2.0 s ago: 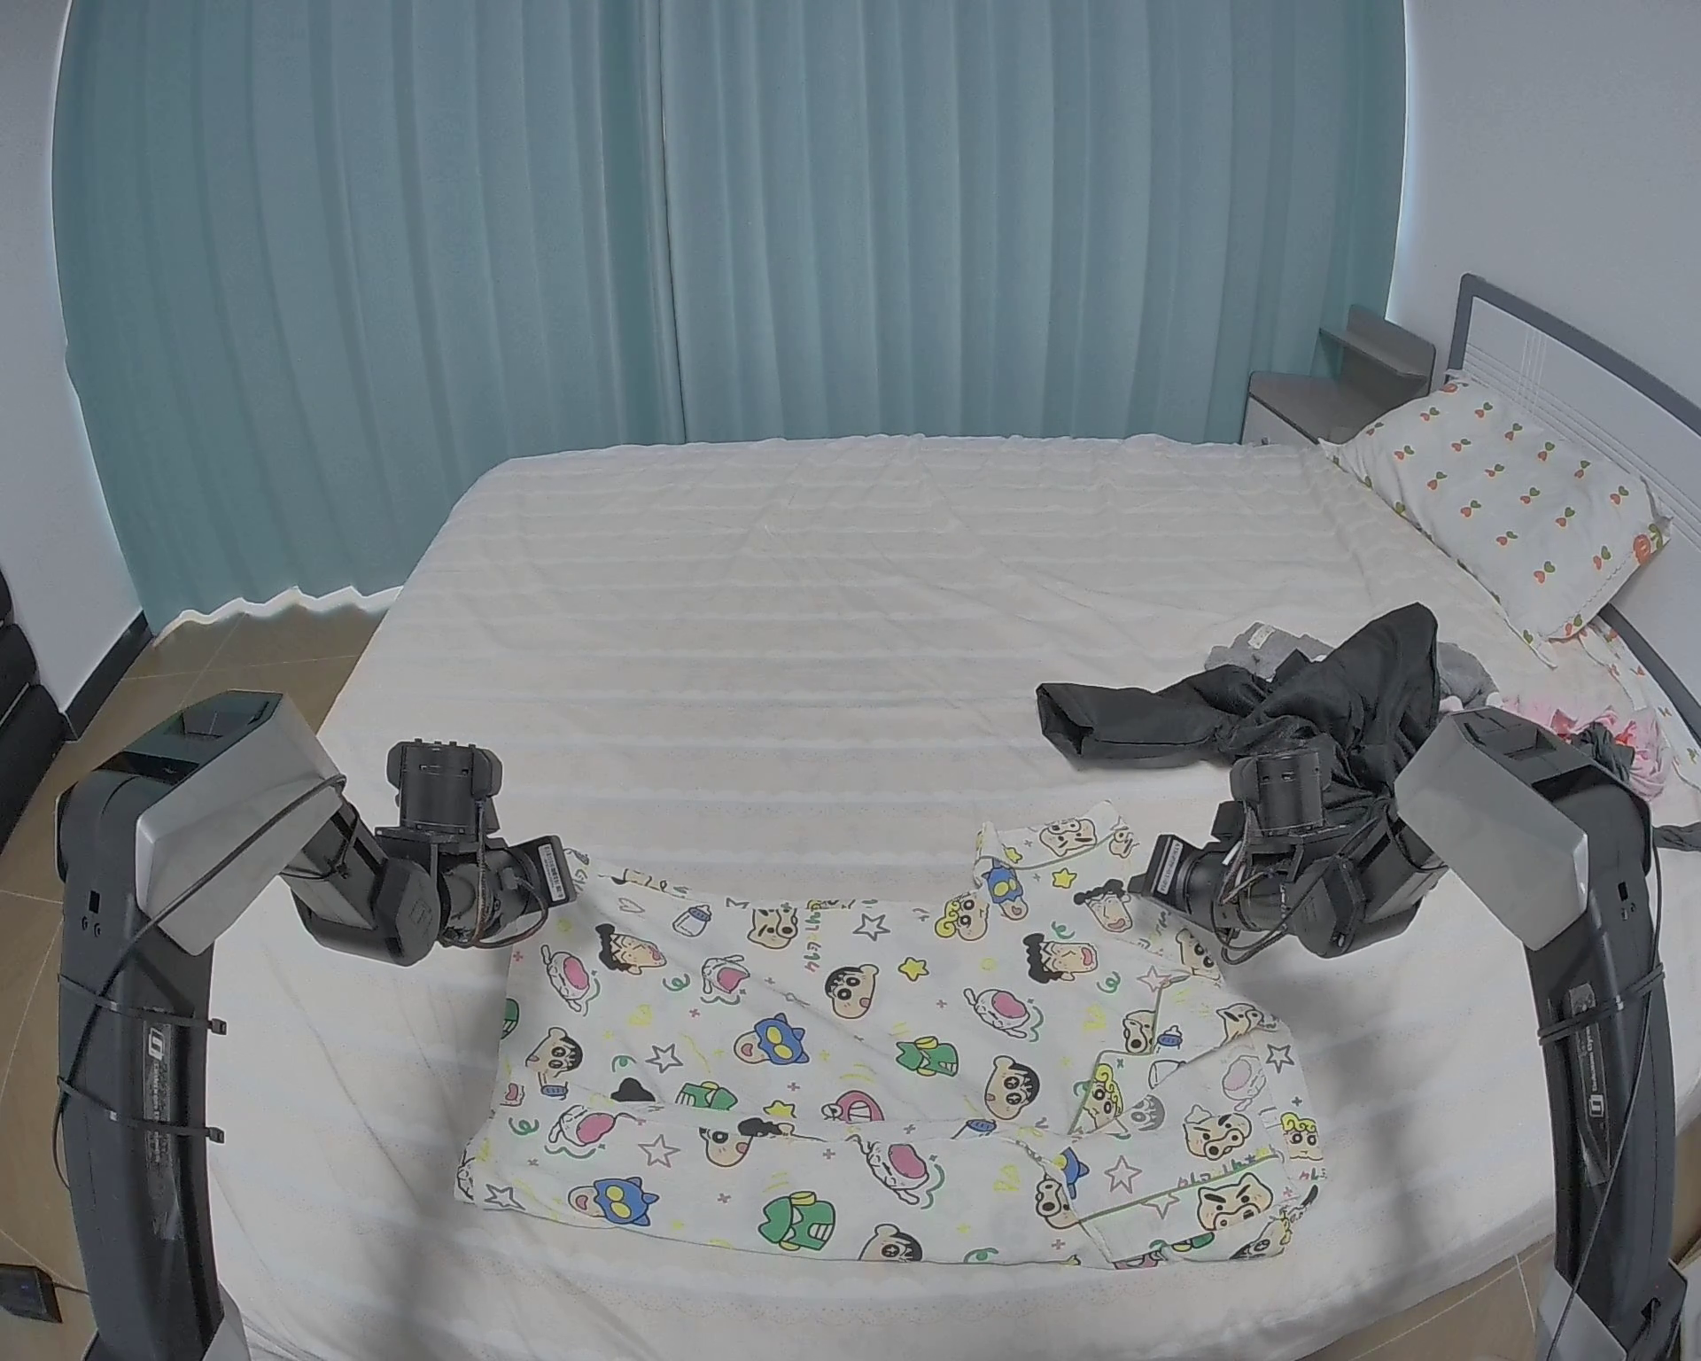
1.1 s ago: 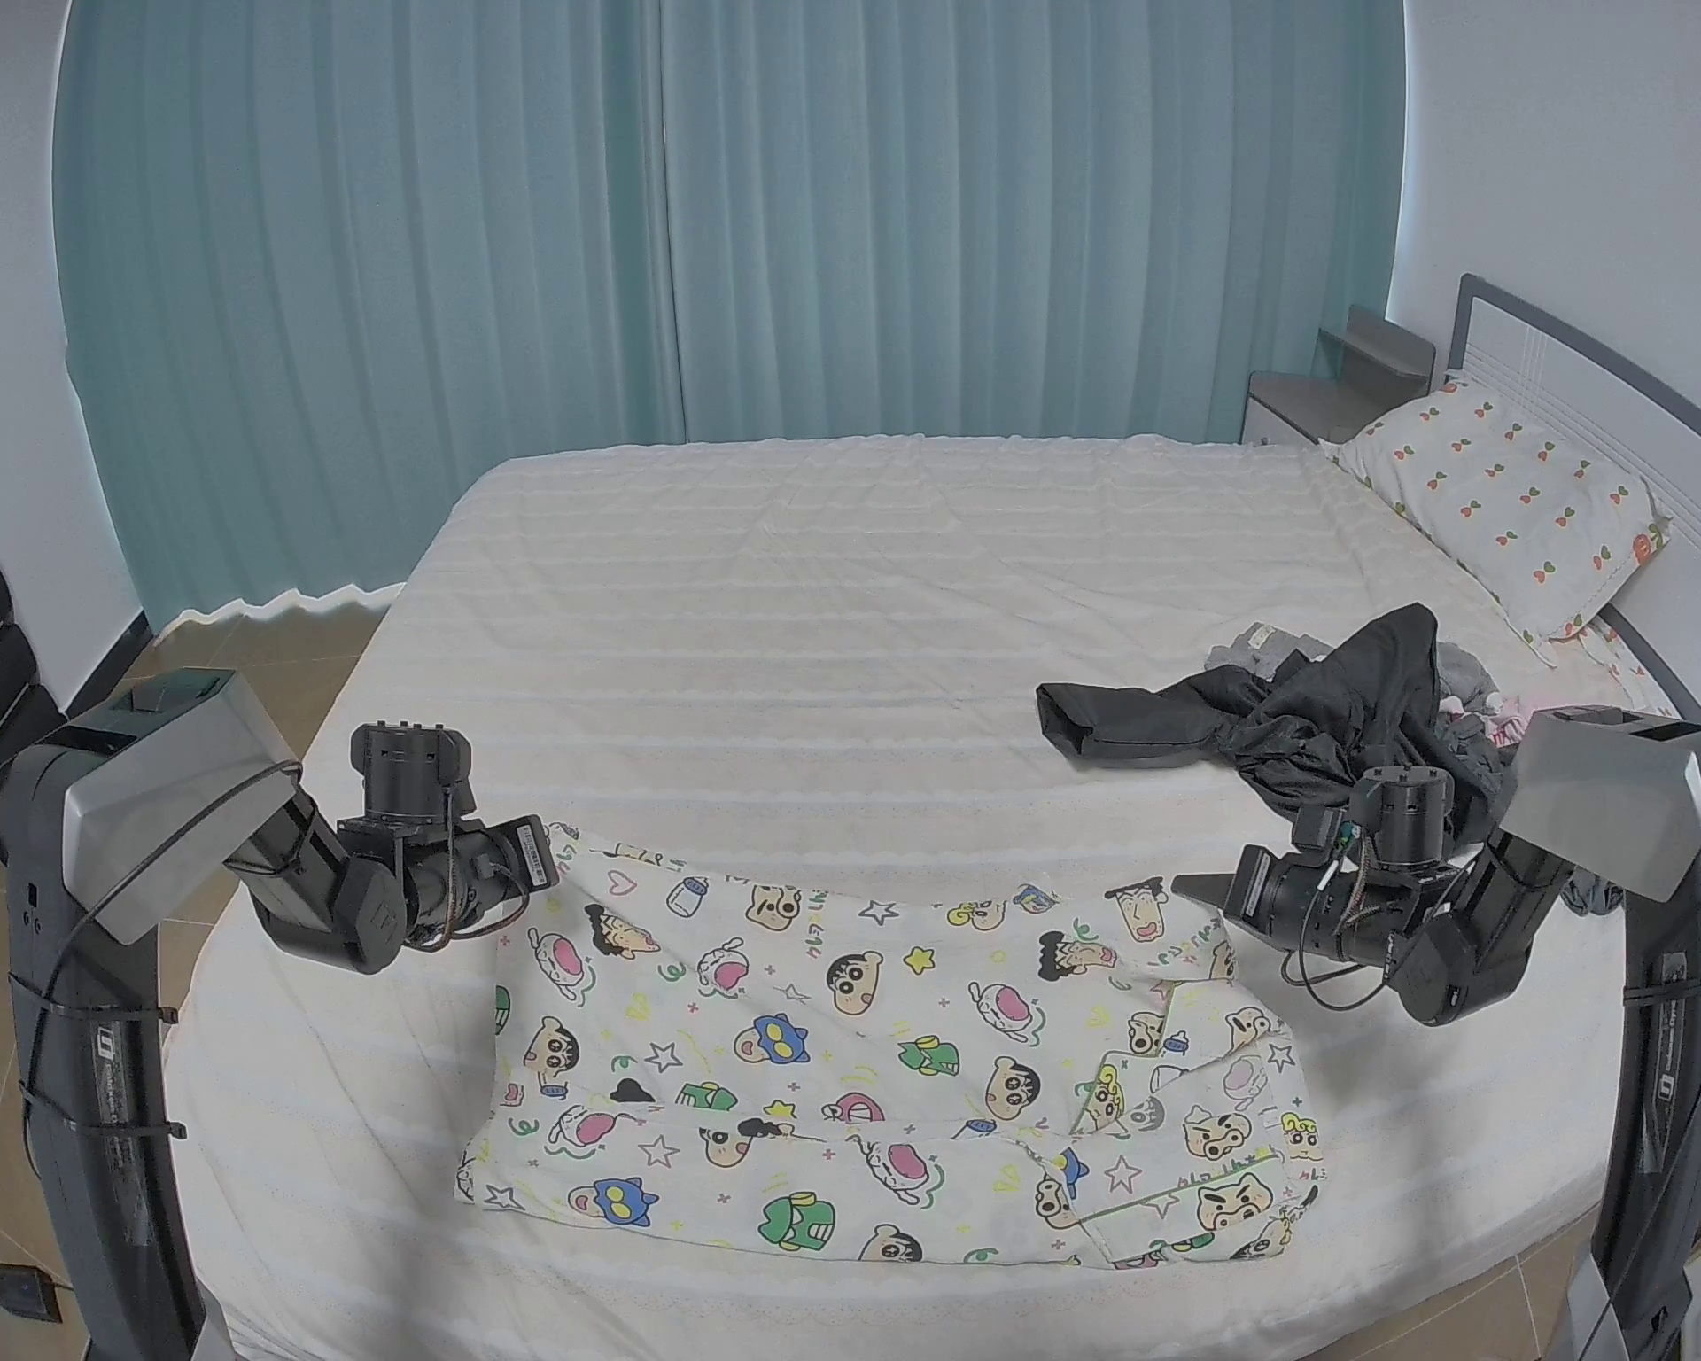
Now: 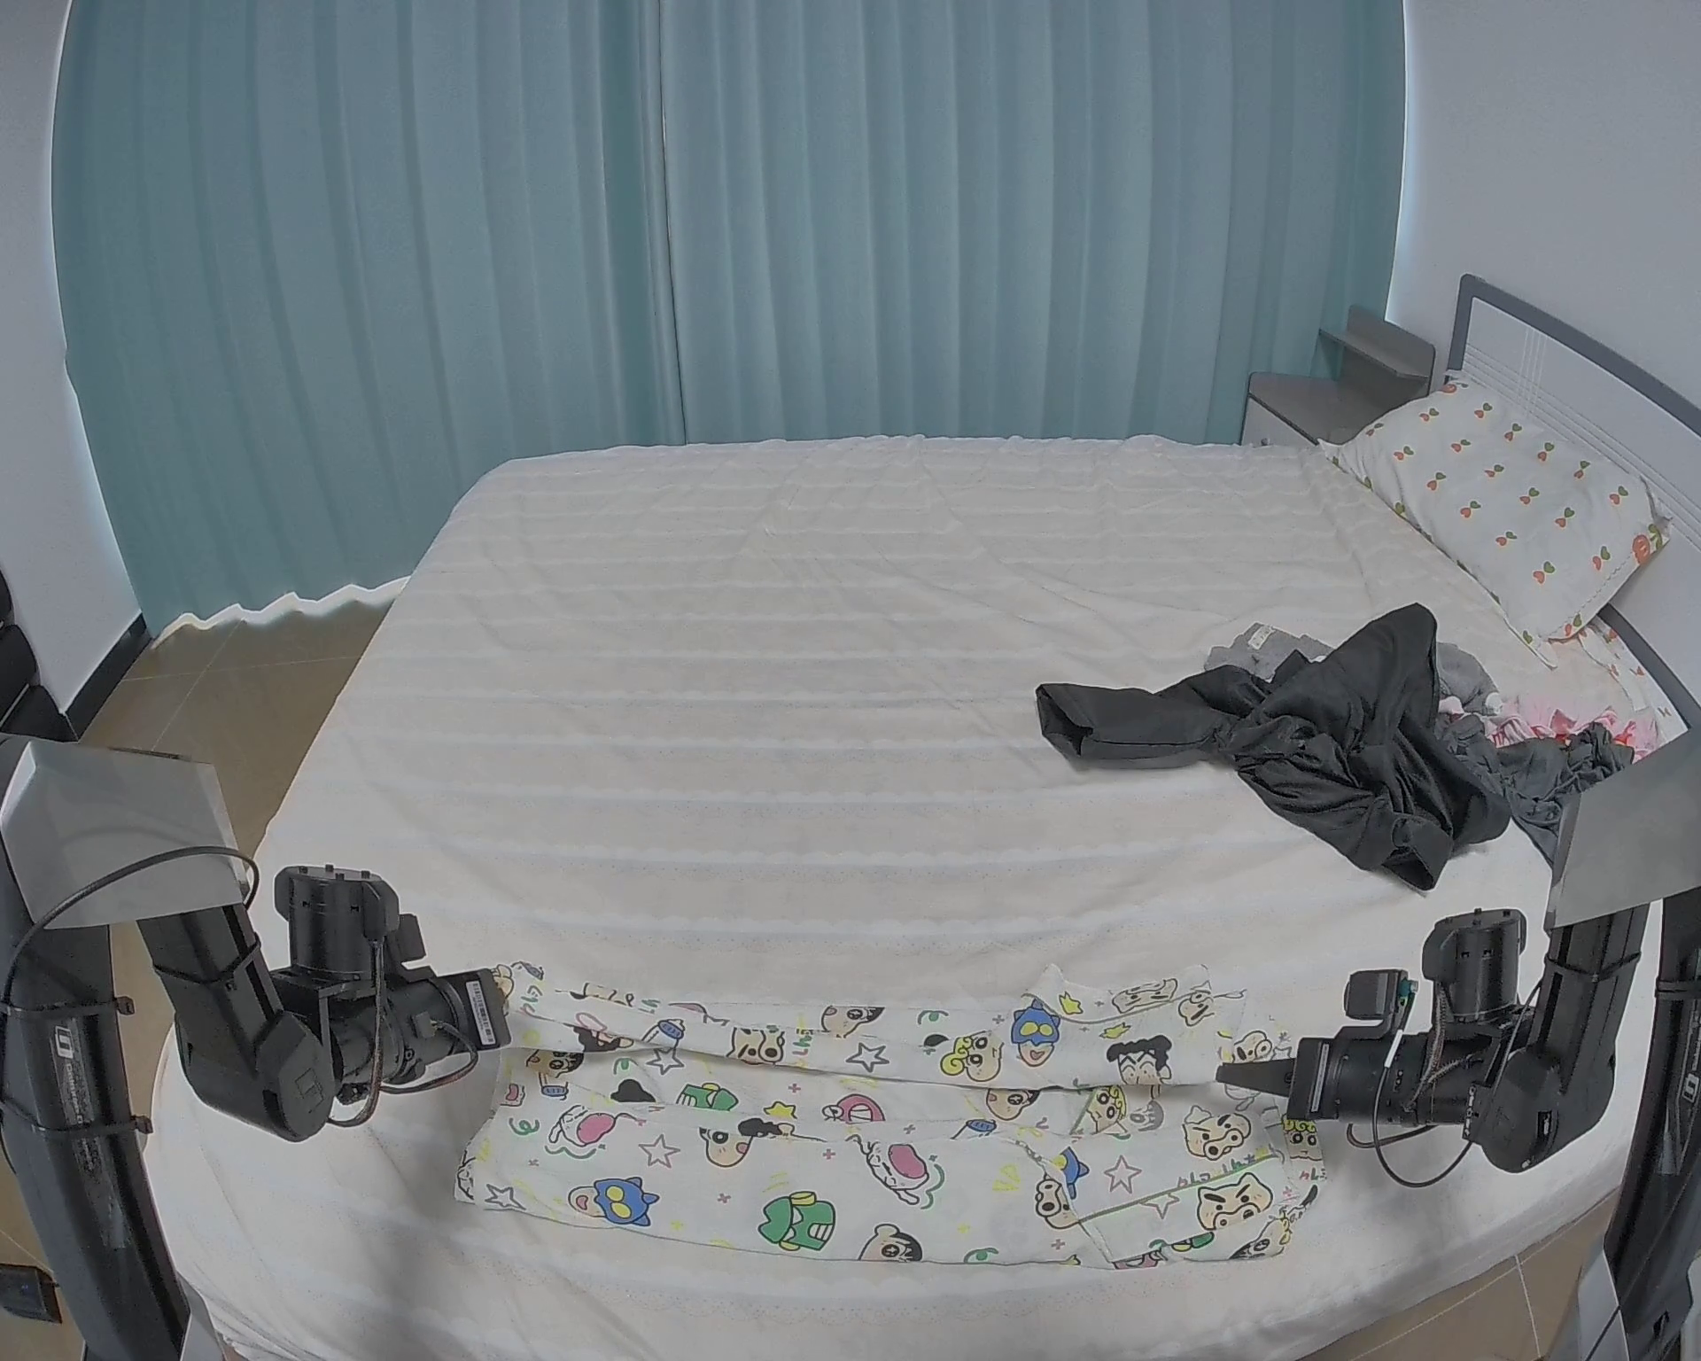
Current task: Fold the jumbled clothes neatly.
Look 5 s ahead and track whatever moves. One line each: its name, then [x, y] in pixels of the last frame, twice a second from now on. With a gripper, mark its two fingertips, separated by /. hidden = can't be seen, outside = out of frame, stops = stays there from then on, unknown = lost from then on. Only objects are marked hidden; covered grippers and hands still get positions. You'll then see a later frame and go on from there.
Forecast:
robot's left gripper: [493, 1003]/[497, 1002] [493, 1010]/[498, 1010] [498, 1039]/[502, 1038] [498, 1042]/[503, 1041] [499, 1041]/[503, 1040] [500, 1044]/[504, 1043] [500, 1044]/[505, 1043] [501, 1060]/[523, 1058] [426, 1065]/[512, 1042] [409, 1038]/[456, 964] [398, 1011]/[442, 938]
robot's right gripper: [1220, 1076]/[1222, 1076] [1193, 1079]/[1246, 1078] [1186, 1025]/[1249, 1022] [1143, 1022]/[1210, 1022] [1100, 1050]/[1163, 1048] [1150, 1048]/[1153, 1048] [1182, 1098]/[1185, 1098] [1186, 1133]/[1213, 1128] [1230, 1099]/[1300, 1090] [1137, 1017]/[1209, 1025] [1108, 1066]/[1191, 1080]

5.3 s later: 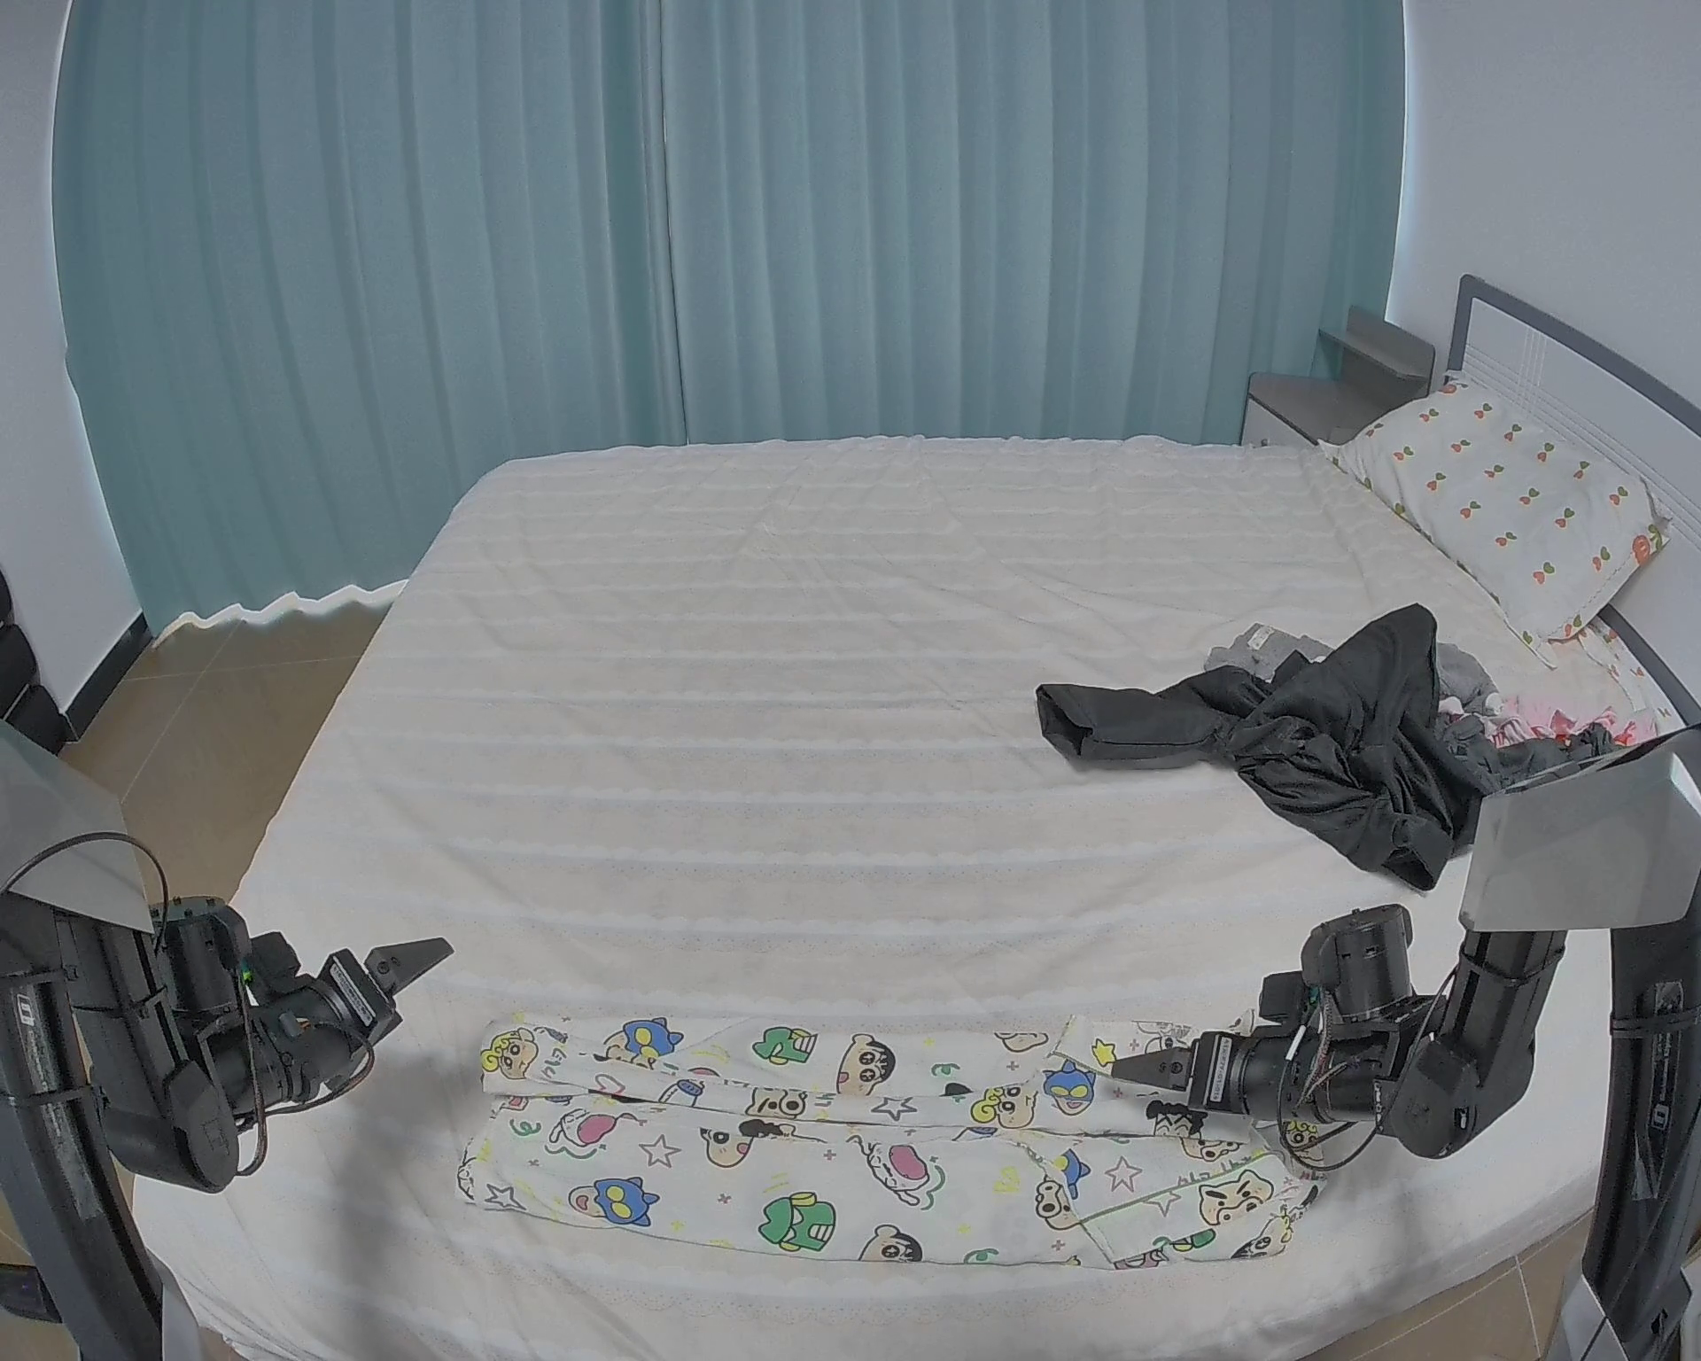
robot's left gripper: [395, 1017]/[446, 953] [460, 1033]/[536, 995] [484, 1013]/[570, 995] [523, 1025]/[528, 1024] [516, 946]/[520, 946] [520, 943]/[524, 942] [495, 1035]/[499, 1035] [465, 1088]/[527, 1100] [427, 1101]/[512, 1106] [464, 1079]/[562, 1076] [470, 1089]/[574, 1102]
robot's right gripper: [1121, 1064]/[1205, 1080] [1192, 1020]/[1264, 1052] [1204, 1040]/[1270, 1069] [1202, 1052]/[1269, 1081] [1200, 1053]/[1267, 1082] stops

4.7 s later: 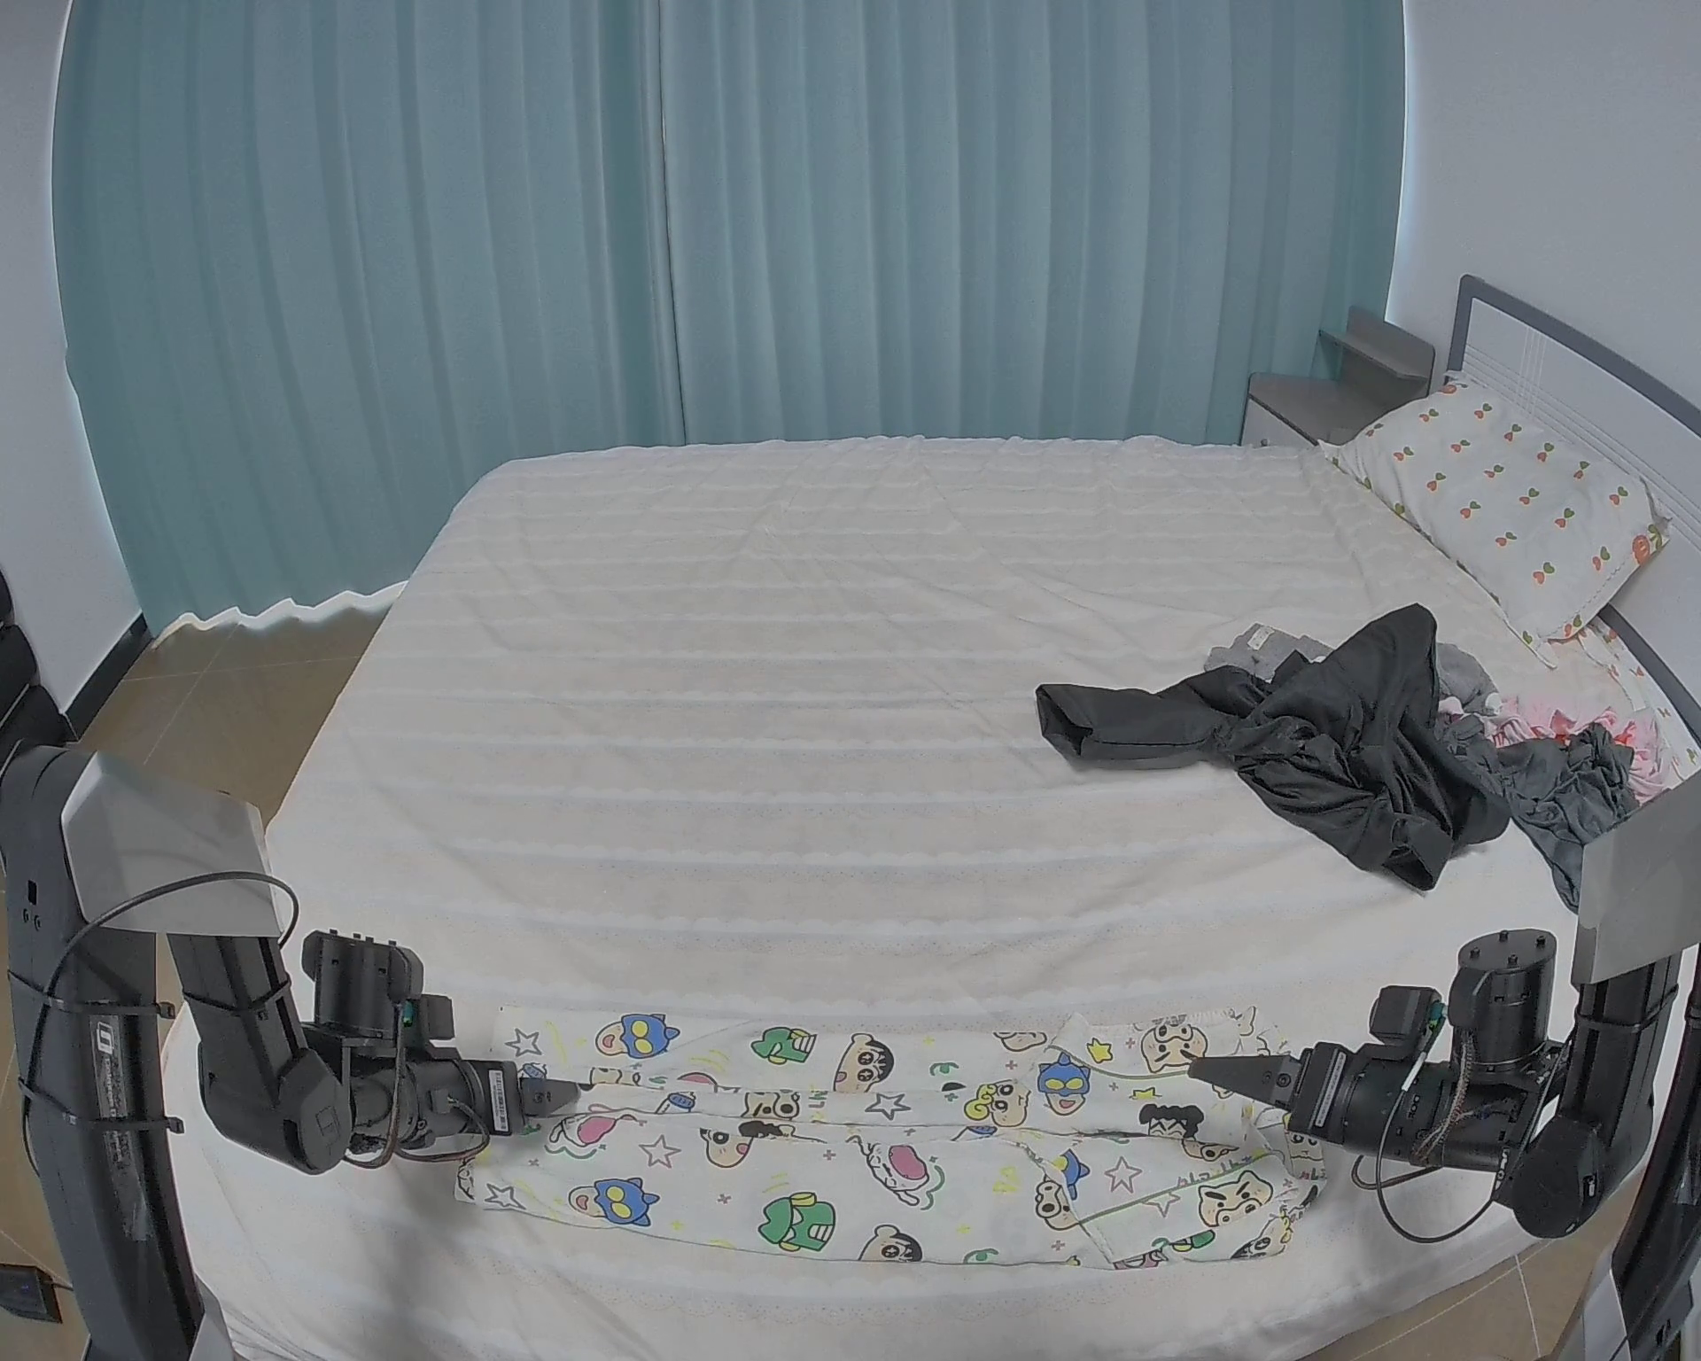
white cartoon-print shirt: [893, 1138] [891, 1138] [887, 1139] [872, 1139] [820, 1132] [727, 1117] [632, 1100] [537, 1082] [584, 1092] [631, 1101] [678, 1111]
robot's left gripper: [464, 1088]/[566, 1093] [486, 1093]/[568, 1105] [528, 1100]/[535, 1101] [486, 1078]/[493, 1078] [422, 1040]/[428, 1039] [301, 976]/[307, 975] [164, 887]/[169, 885] [234, 874]/[240, 873] [485, 929]/[495, 928] [699, 1001]/[709, 999] [686, 1034]/[834, 1008]

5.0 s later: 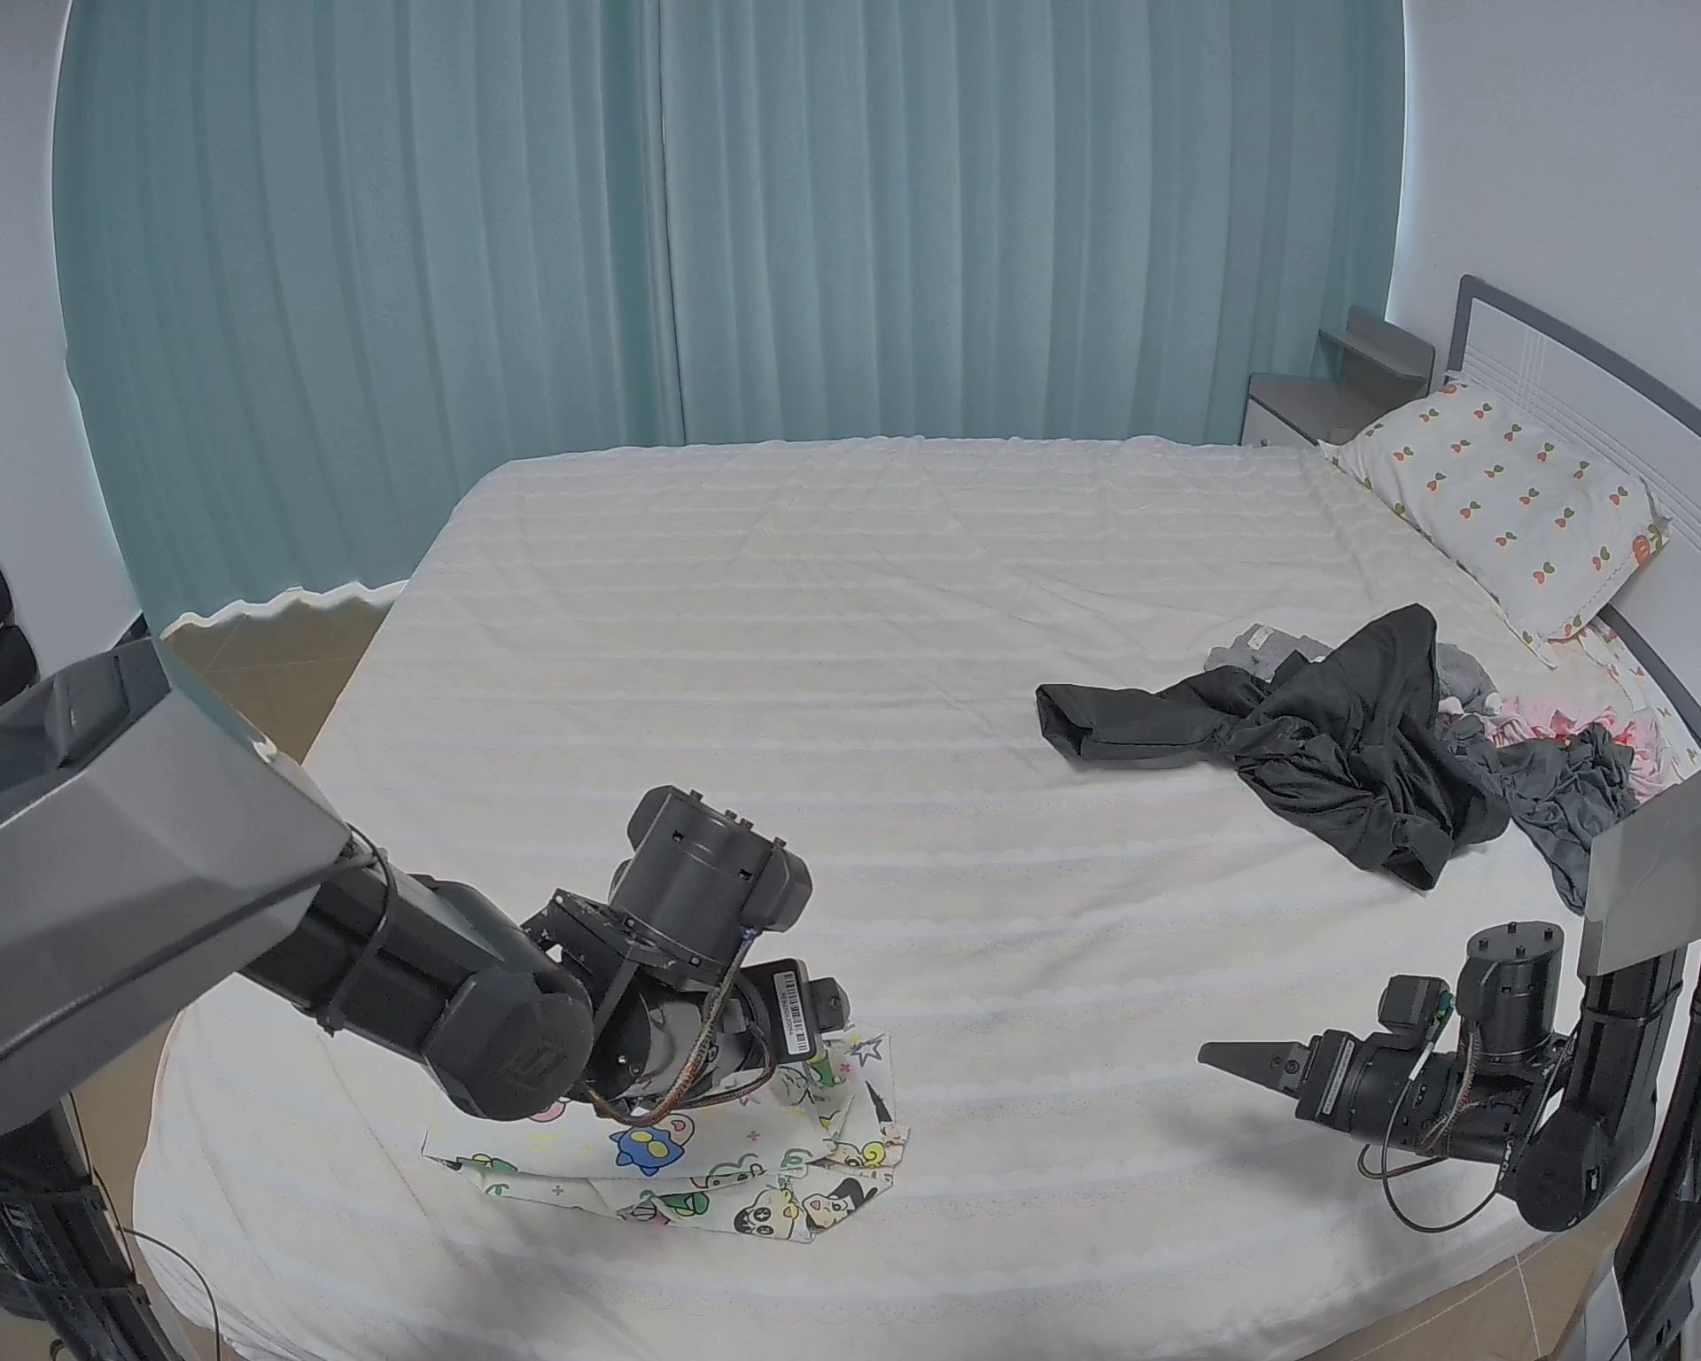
white cartoon-print shirt: [678, 1111] [678, 1111] [687, 1107] [695, 1096] [697, 1079] [701, 1048] [713, 1015] [763, 1011] [834, 1015] [872, 1019] [888, 1021]
robot's left gripper: [686, 1034]/[834, 1008] [623, 1037]/[764, 999] [596, 1065]/[719, 1019] [592, 1102]/[712, 1061] [593, 1109]/[713, 1069] [596, 1109]/[715, 1065] [583, 1077]/[693, 1025] [556, 1045]/[656, 984] [529, 1031]/[621, 963] [529, 1040]/[616, 968] [533, 1046]/[620, 975]
robot's right gripper: [1206, 1051]/[1271, 1080] [1204, 1055]/[1270, 1085] [1200, 1064]/[1267, 1092] [1197, 1071]/[1263, 1099] [1195, 1072]/[1263, 1100] [1196, 1072]/[1263, 1099] [1196, 1070]/[1263, 1097] [1193, 1068]/[1260, 1095] [1151, 982]/[1216, 1010] [1012, 961]/[1093, 981] [974, 1004]/[1056, 1009]

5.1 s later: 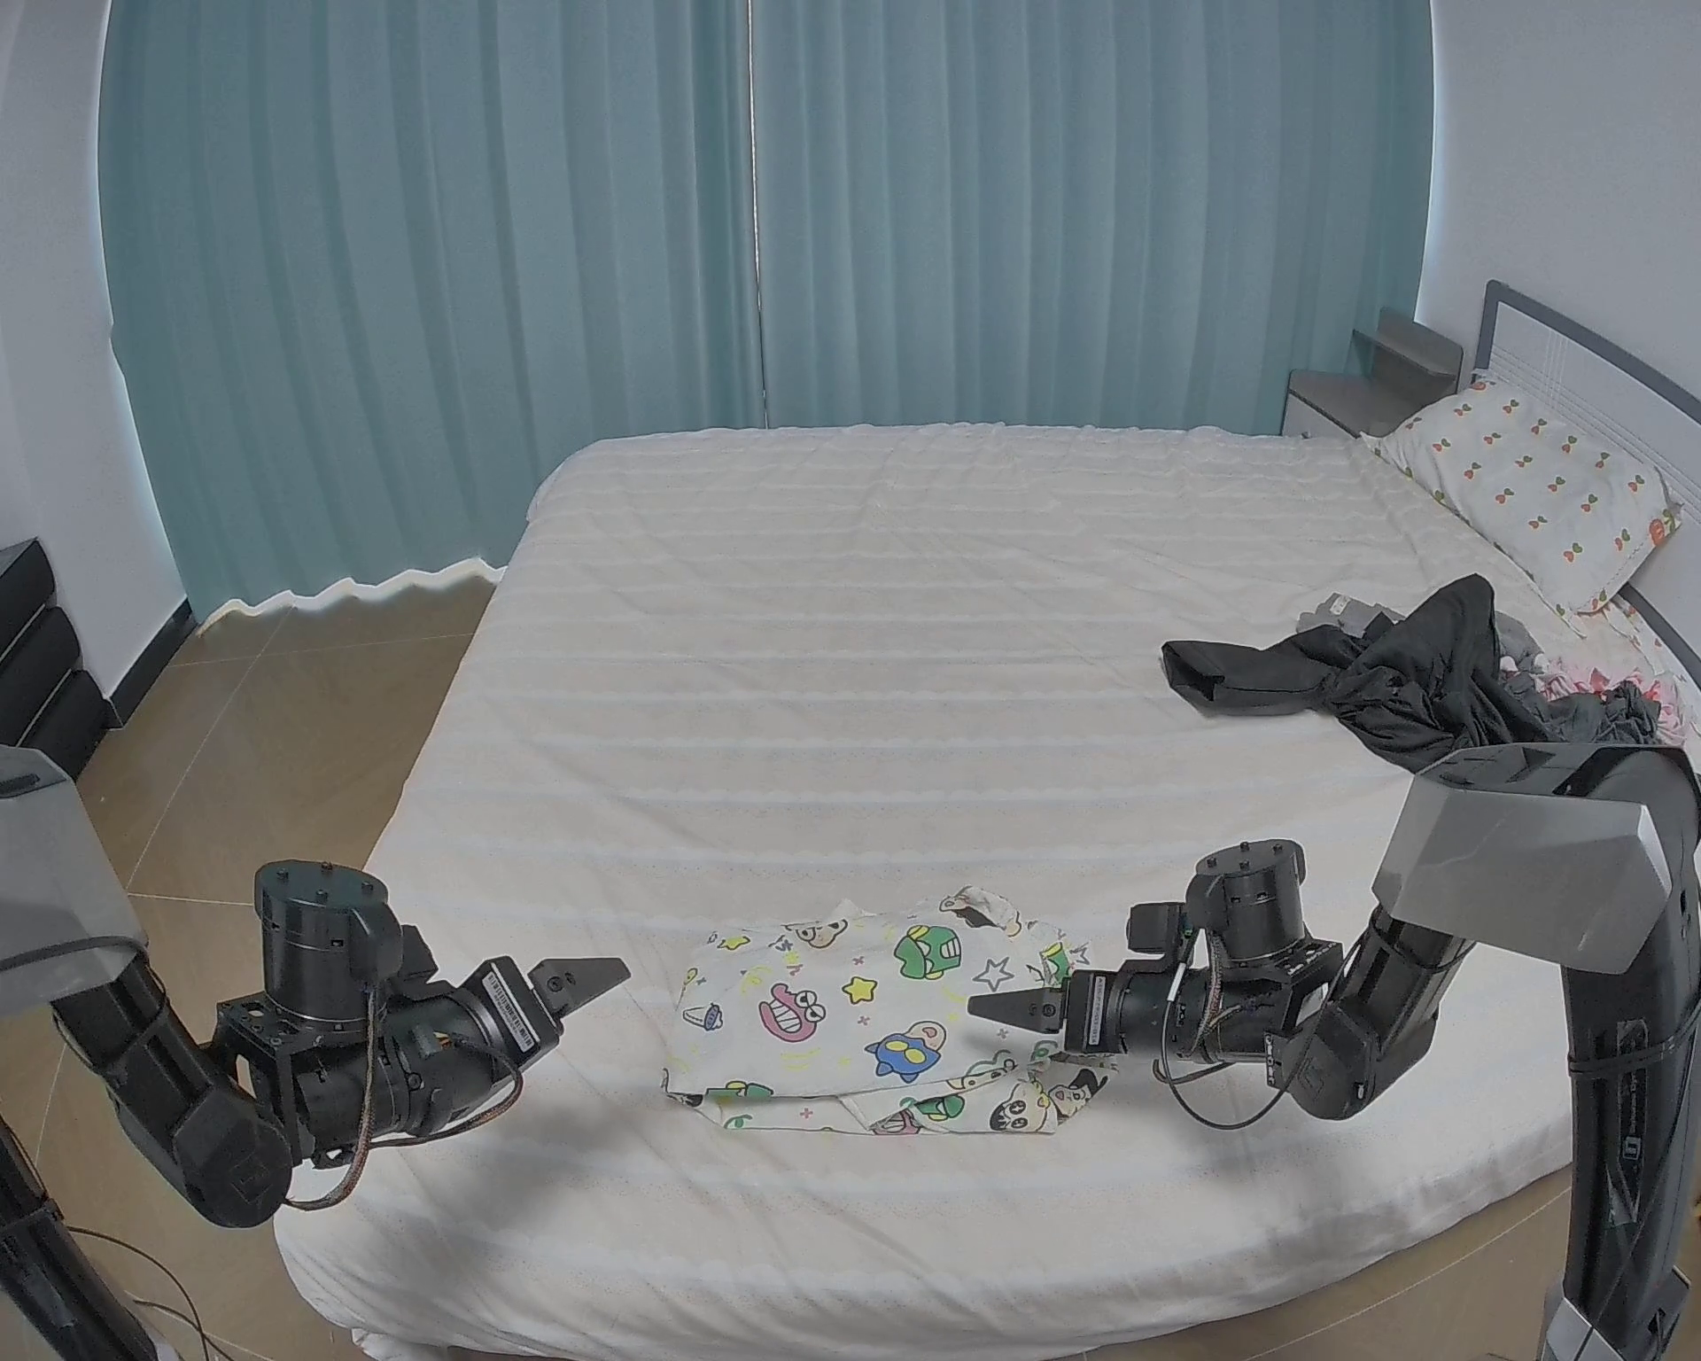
white cartoon-print shirt: [888, 1021] [890, 1032] [890, 1053] [890, 1053] [893, 1047] [898, 1050] [896, 1053] [896, 1053] [896, 1086] [896, 1101] [896, 1103]
robot's left gripper: [533, 1046]/[621, 975] [545, 1062]/[630, 992] [545, 1063]/[630, 993] [546, 1064]/[631, 994] [543, 1063]/[628, 993] [542, 1064]/[627, 994] [543, 1065]/[627, 994] [554, 1070]/[634, 992] stops
robot's right gripper: [975, 1000]/[1056, 1005] [975, 1005]/[1057, 1006] [977, 1035]/[1060, 1026] [973, 1086]/[1050, 1073] [1027, 1086]/[1031, 1085] [1049, 1136]/[1058, 1134] [1004, 1073]/[1090, 1063] [952, 936]/[1039, 950] [933, 958]/[1023, 966] [915, 979]/[1005, 980] [912, 1004]/[1005, 1000]

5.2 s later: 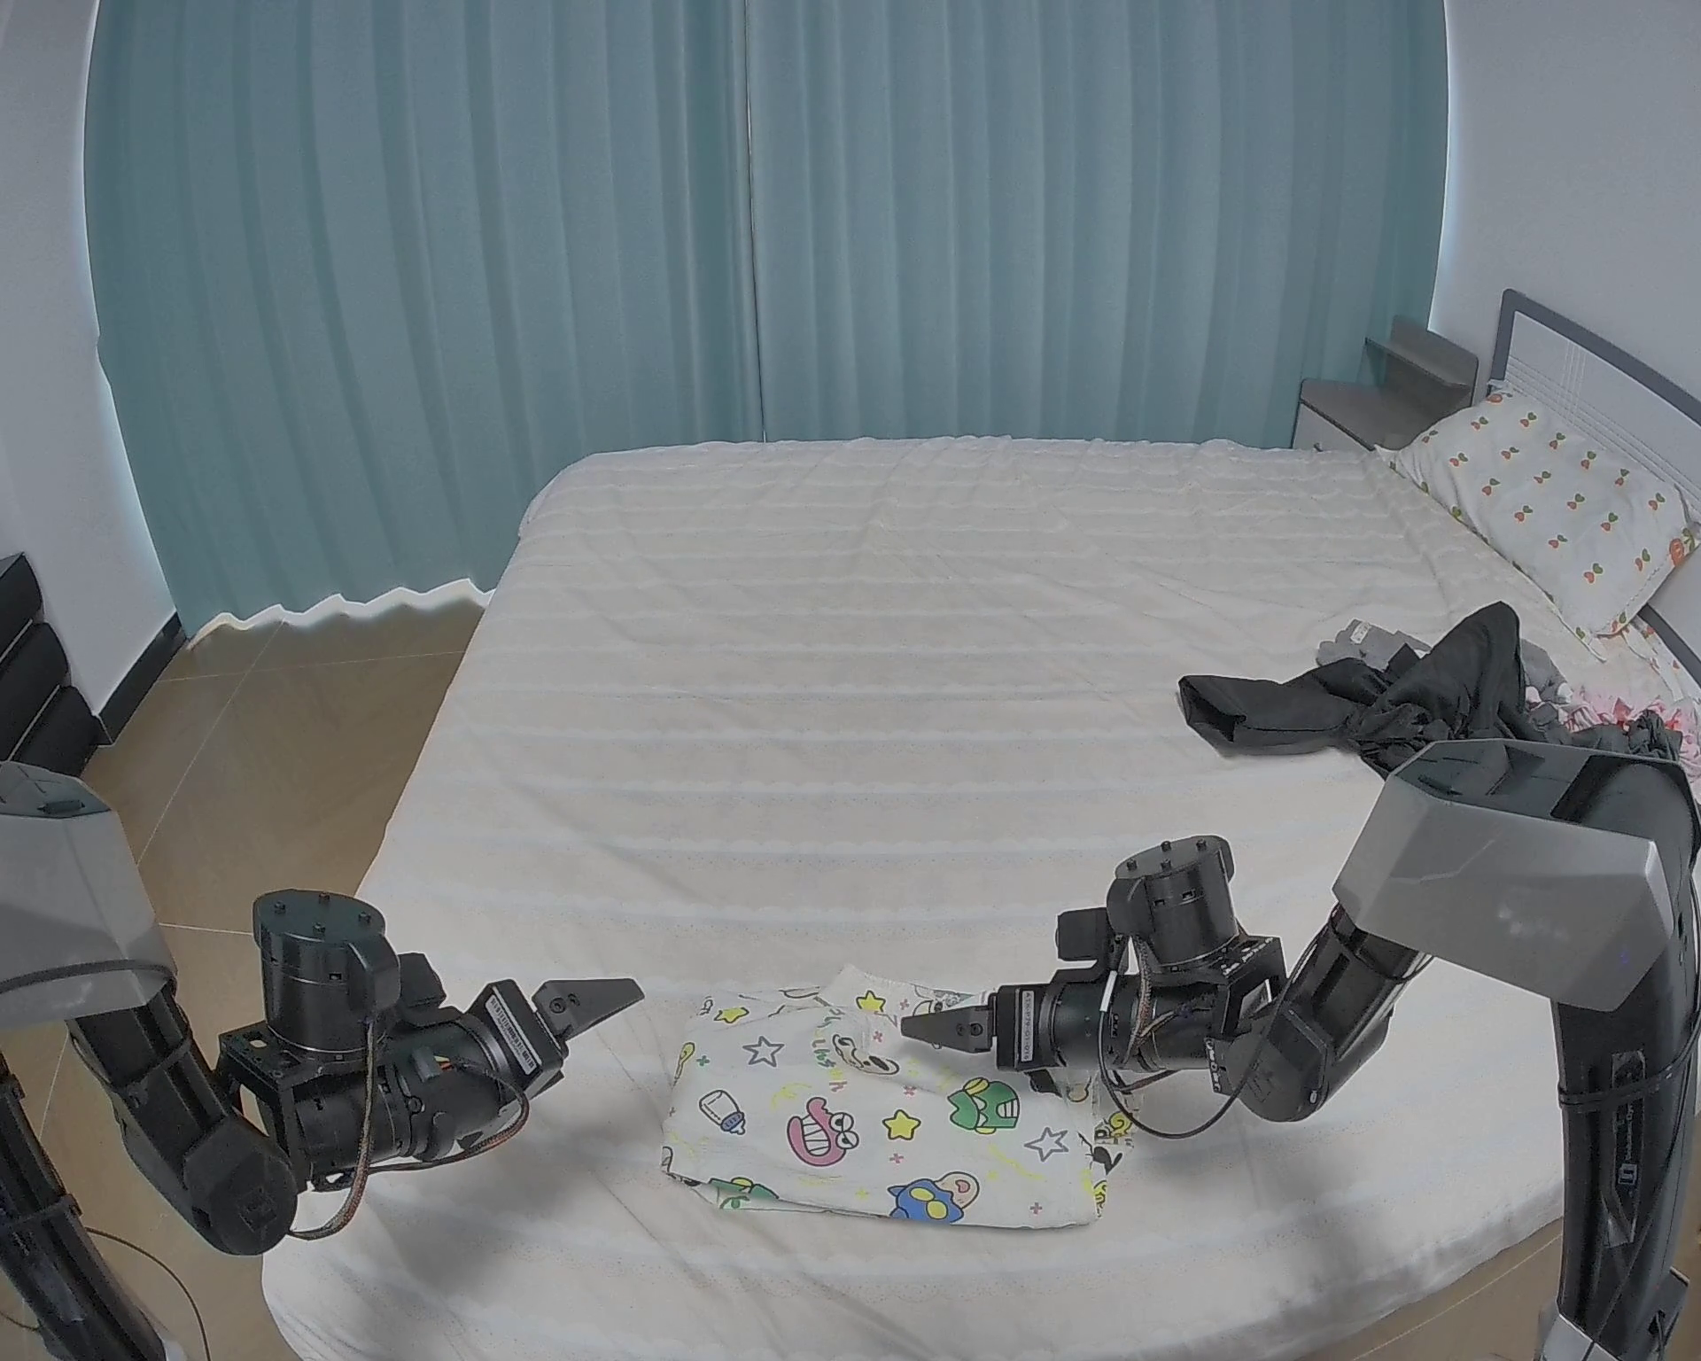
robot's right gripper: [913, 1025]/[1004, 1020] [995, 998]/[1000, 998] [1049, 970]/[1053, 971] [1063, 978]/[1073, 980] [1000, 1053]/[1086, 1056] [963, 1049]/[1049, 1052] [1016, 1038]/[1020, 1038] [1053, 1031]/[1056, 1031] [1061, 1036]/[1064, 1037] [981, 1030]/[1062, 1042] [1005, 1030]/[1009, 1031]

